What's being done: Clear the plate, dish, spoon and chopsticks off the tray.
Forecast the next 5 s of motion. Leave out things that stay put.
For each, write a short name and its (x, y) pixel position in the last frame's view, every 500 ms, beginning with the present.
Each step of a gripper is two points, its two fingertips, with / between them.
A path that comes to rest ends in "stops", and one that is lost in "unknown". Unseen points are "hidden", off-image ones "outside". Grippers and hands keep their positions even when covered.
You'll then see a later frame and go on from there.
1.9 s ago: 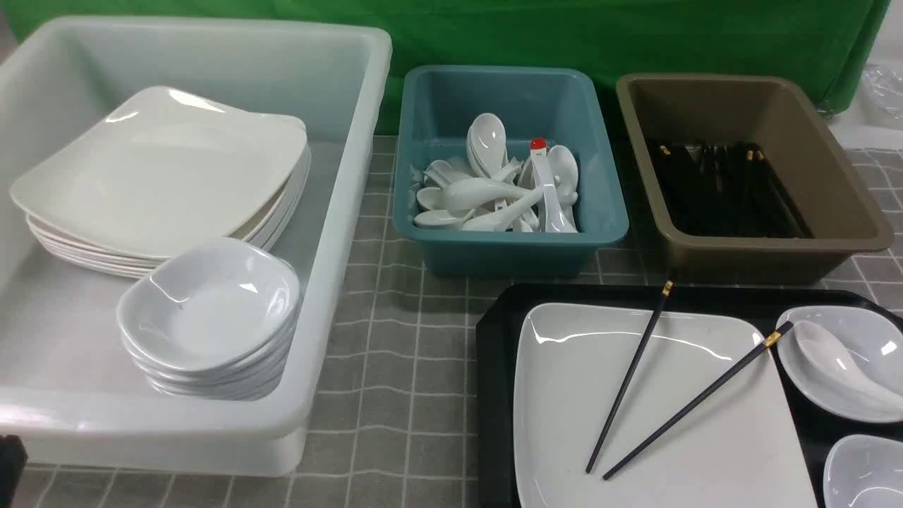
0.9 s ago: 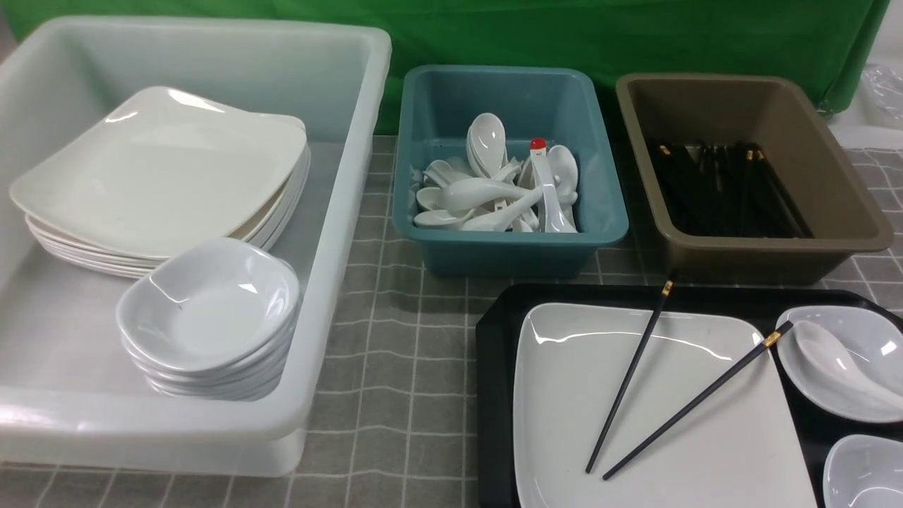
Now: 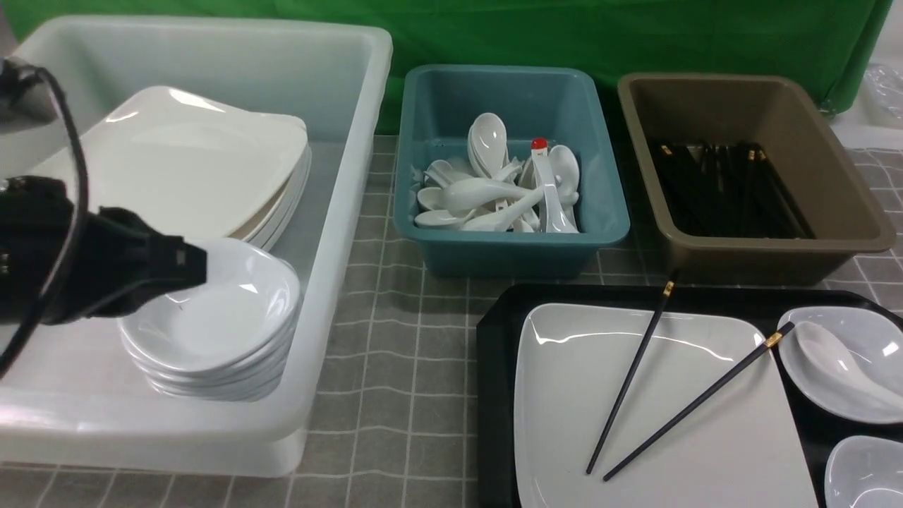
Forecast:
white soup spoon: (844, 367) (844, 367) (844, 367) (849, 361) (868, 279) (626, 87) (505, 157) hidden hidden (487, 159) (487, 159)
black chopstick with gold band: (698, 401) (698, 401) (698, 401) (698, 405) (698, 406) (698, 406) (698, 406) (698, 406) (698, 406) (698, 406) (679, 398)
robot's left gripper: (209, 267)/(209, 267) (429, 372)/(429, 372) (459, 366)/(459, 366) (459, 360)/(459, 360) (457, 354)/(457, 354) (366, 284)/(366, 284) (390, 291)/(390, 291) (579, 318)/(579, 318) (654, 369)/(685, 393) (498, 261)/(499, 261) (369, 362)/(370, 363)
robot's right gripper: outside outside (844, 361)/(886, 353) (848, 394)/(885, 387) (889, 337)/outside (604, 92)/(623, 93) (525, 93)/(573, 97) outside outside (741, 370)/(797, 381) (662, 387)/(730, 405)

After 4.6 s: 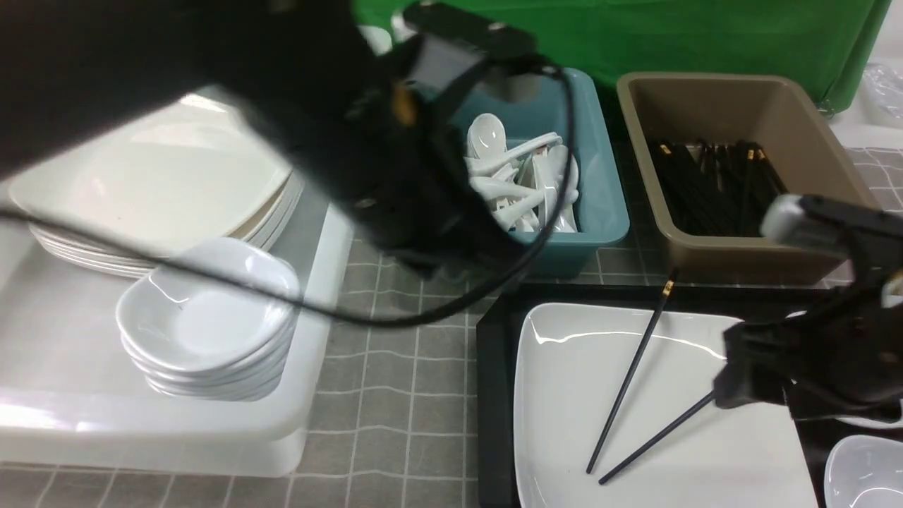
black chopstick with gold band: (631, 371) (631, 371) (631, 371) (650, 335) (697, 243) (744, 152) (749, 125) (742, 192) stops
black chopstick with gold band: (698, 406) (675, 396) (651, 386) (655, 342) (703, 249) (750, 156) (755, 127) (749, 192) stops
robot's left gripper: (470, 269)/(471, 270) (350, 379)/(351, 380) (338, 386)/(339, 387) (336, 388)/(337, 389) (339, 387)/(340, 388) (393, 300)/(394, 300) (403, 295)/(404, 296) (467, 351)/(468, 351) (529, 311)/(544, 319) (531, 297)/(579, 325) (555, 328)/(595, 347)
robot's right gripper: (717, 370)/(783, 385) (652, 371)/(717, 389) (624, 321)/(682, 339) (637, 340)/(653, 344) (663, 327)/(678, 330) (778, 75)/(792, 80) (737, 88)/(781, 100) (802, 122)/(806, 122) (894, 316)/(896, 315) outside outside

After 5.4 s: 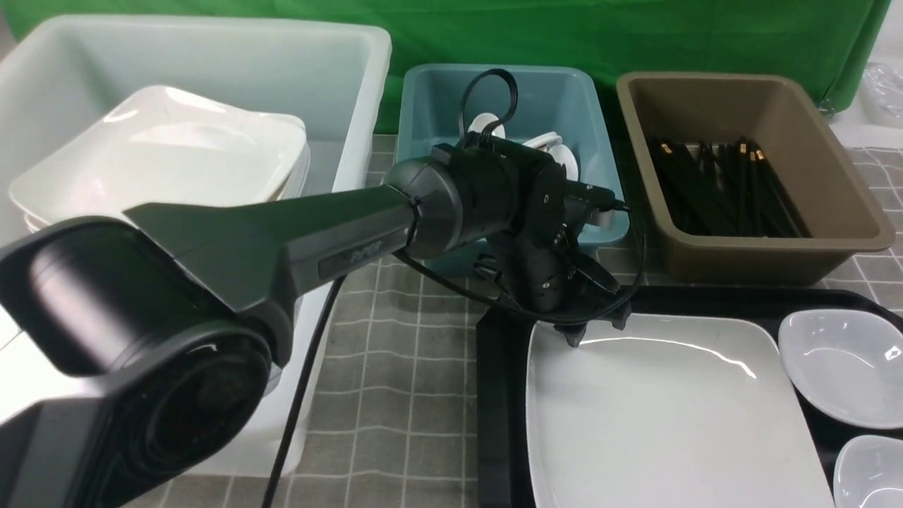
large white square plate: (672, 429) (681, 409) (674, 388) (471, 245) (267, 103) (148, 99) (156, 141) (161, 167) stops
small white dish: (851, 368) (851, 368) (851, 368) (851, 368) (851, 368) (851, 368) (851, 368) (851, 368) (851, 368) (845, 364) (742, 295)
robot's left gripper: (562, 333)/(589, 344) (580, 300)/(587, 303) (598, 261)/(602, 262) (563, 128)/(568, 128) outside (14, 90)/(16, 87) (15, 163)/(26, 156) (8, 116)/(34, 101) (382, 124)/(382, 124) (358, 162)/(358, 162) (103, 193)/(104, 193)
robot's right gripper: outside outside outside outside (784, 76)/(787, 76) (548, 117)/(551, 116) (552, 114)/(555, 113) (770, 140)/(773, 139) (819, 326)/(887, 320) (747, 389)/(799, 381) (715, 321)/(722, 319)

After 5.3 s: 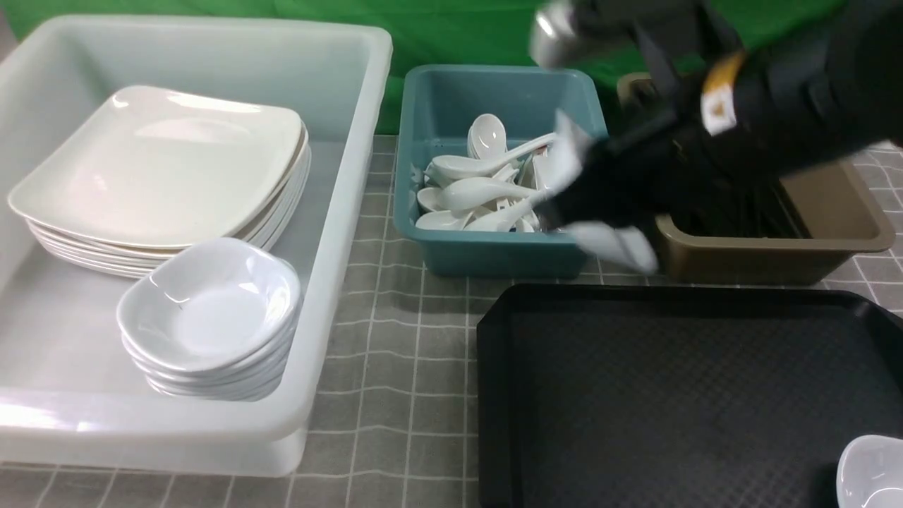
small white dish: (594, 195) (281, 175) (209, 265) (206, 298) stops
small white dish: (892, 488) (892, 488) (892, 488) (892, 488) hidden hidden hidden (794, 418) (419, 177) (217, 236) (206, 288)
robot's left gripper: outside outside outside outside (229, 277)/(229, 278) (272, 308)/(272, 309) (270, 311)/(270, 312) (261, 298)/(261, 298) (86, 125)/(86, 125) (30, 138)/(31, 138) (34, 140)/(35, 140)
robot's right gripper: (563, 177)/(570, 174) (205, 154)/(213, 149) (164, 269)/(194, 244) (329, 173)/(356, 149) (779, 321)/(803, 311) outside/(860, 501) outside (751, 384)/(758, 383) (399, 68)/(406, 65) (163, 262)/(175, 253) (200, 218)/(256, 176)

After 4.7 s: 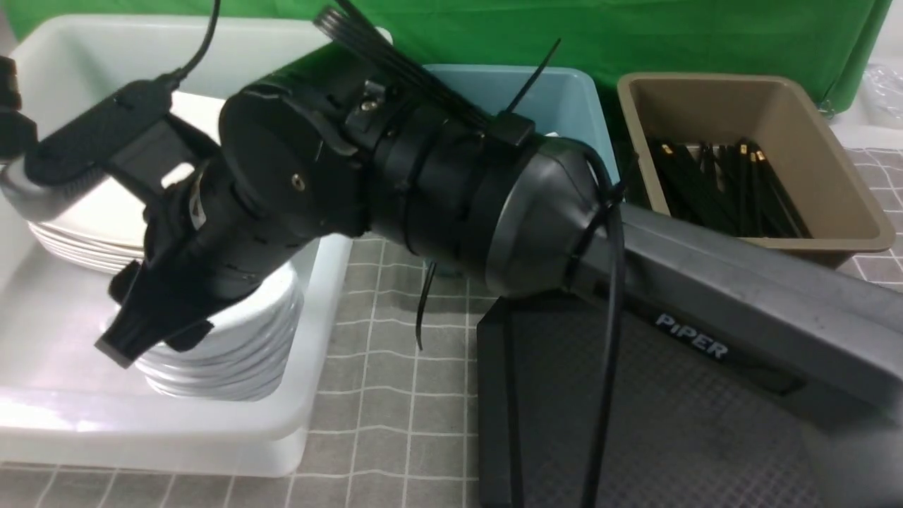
robot's left gripper: (31, 140)/(31, 139) (94, 148)/(95, 148) (307, 219)/(307, 219) (363, 175)/(364, 175) (351, 226)/(352, 226) (220, 245)/(220, 245) (186, 253)/(187, 254) outside outside stops
robot's right gripper: (142, 291)/(194, 248) (442, 42)/(449, 37) outside outside outside outside outside outside stops

